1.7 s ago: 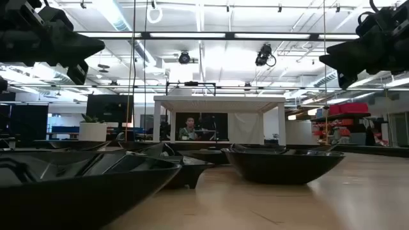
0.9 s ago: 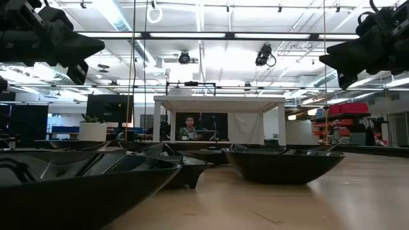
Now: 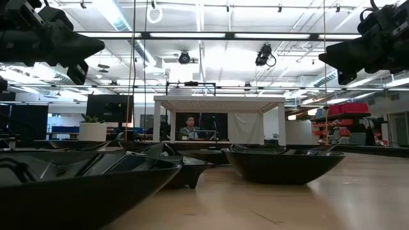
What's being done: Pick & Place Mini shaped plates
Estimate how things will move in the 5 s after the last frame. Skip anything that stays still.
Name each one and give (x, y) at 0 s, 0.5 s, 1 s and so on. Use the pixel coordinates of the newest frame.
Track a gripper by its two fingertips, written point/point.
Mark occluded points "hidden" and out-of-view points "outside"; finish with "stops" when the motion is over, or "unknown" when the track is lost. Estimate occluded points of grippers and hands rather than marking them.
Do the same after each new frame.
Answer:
small black curved plate: (273, 151) (273, 151) (273, 151) (273, 151) (273, 151) (273, 151) (261, 129) (245, 100) (229, 72) (213, 90) hidden
robot's left gripper: (104, 47)/(103, 46) (104, 47)/(103, 46) (105, 48)/(104, 46) (105, 45)/(104, 43) (106, 39)/(105, 37) (102, 36)/(101, 34) (103, 38)/(102, 37) stops
robot's right gripper: (326, 52)/(319, 59) (335, 4)/(326, 16) (313, 38)/(309, 48) (278, 79)/(277, 85) (273, 124)/(264, 124) (272, 152)/(263, 147) (267, 154)/(267, 154) (270, 73)/(269, 73) (227, 69)/(227, 69) (211, 88)/(211, 87) (216, 91)/(217, 88)

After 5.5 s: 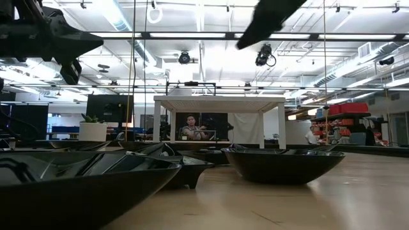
small black square plate: hidden hidden hidden hidden (326, 159) (327, 159) (286, 105) (244, 59) (244, 80) (243, 93) hidden
robot's left gripper: (103, 43)/(102, 41) (106, 62)/(105, 60) (109, 68)/(109, 67) stops
robot's right gripper: (239, 48)/(239, 50) (307, 111)/(306, 117) (316, 151)/(317, 155) (316, 150)/(316, 152) (321, 150)/(322, 156) (324, 155)/(323, 157) (302, 116)/(302, 117) (252, 61)/(252, 61) (250, 90)/(250, 91) (251, 93)/(254, 96) (247, 67)/(252, 73)

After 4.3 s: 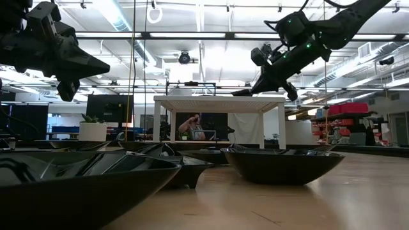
robot's left gripper: (109, 70)/(109, 69) (109, 70)/(109, 69) (110, 70)/(110, 69) (130, 17)/(130, 17) (125, 13)/(125, 12) (21, 79)/(21, 73) outside outside outside outside outside
robot's right gripper: (251, 92)/(251, 93) (249, 85)/(255, 91) (247, 37)/(249, 45) (259, 37)/(257, 42) (257, 40)/(256, 44) (254, 34)/(254, 40) (254, 34)/(254, 39) (244, 51)/(244, 56) (241, 43)/(241, 48) (241, 43)/(241, 48) (255, 46)/(254, 50)

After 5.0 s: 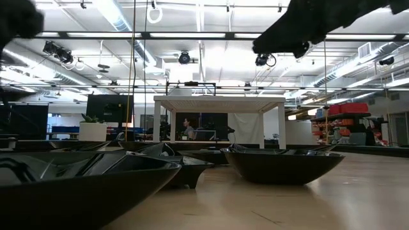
robot's left gripper: outside (148, 67)/(149, 67) (175, 87)/(175, 87) (172, 92)/(173, 92) (169, 81)/(174, 77) (144, 74)/(148, 69) (140, 93)/(145, 87) (141, 100)/(145, 96) stops
robot's right gripper: (255, 46)/(254, 50) (263, 36)/(262, 42) (263, 35)/(262, 41) (263, 34)/(262, 40) (263, 34)/(262, 40) (261, 60)/(261, 66) (251, 129)/(256, 135) (277, 134)/(279, 144) (273, 147)/(271, 152) (274, 157)/(273, 158) (280, 114)/(280, 114)

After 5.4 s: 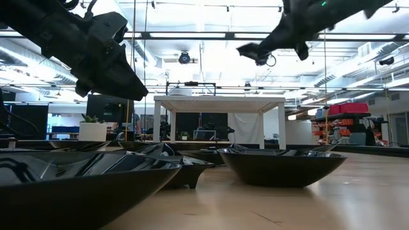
small black square plate: (252, 51) (248, 70) (244, 88) (243, 89) (249, 96) (250, 93) (251, 89) hidden hidden hidden hidden
robot's right gripper: (259, 48)/(259, 48) (249, 74)/(249, 74) (250, 85)/(250, 85) (251, 87)/(251, 87) (250, 89)/(254, 93) (252, 77)/(256, 81) (254, 96)/(255, 96) (250, 90)/(250, 91) (284, 86)/(284, 86) (327, 149)/(338, 155) (317, 149)/(327, 154)

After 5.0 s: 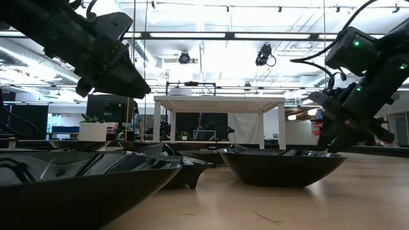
small black teardrop plate: (321, 152) (322, 149) (323, 147) (265, 61) (242, 42) (227, 41) (212, 34) (188, 32) (177, 46) (177, 66) (176, 87)
robot's left gripper: (144, 96)/(150, 91) (144, 96)/(150, 91) (145, 95)/(151, 90) (175, 35)/(179, 27) (208, 31)/(215, 27) (212, 36)/(219, 31) (211, 35)/(211, 35) (176, 12)/(177, 12) (176, 68)/(176, 67) (175, 89)/(176, 89) (173, 89)/(174, 89)
robot's right gripper: (317, 149)/(327, 154) (315, 148)/(320, 151) (310, 142)/(311, 142) (261, 39)/(261, 39) (225, 31)/(225, 31) (223, 26)/(223, 26) (219, 23)/(223, 25) (237, 2)/(245, 6) (234, 9)/(241, 14) stops

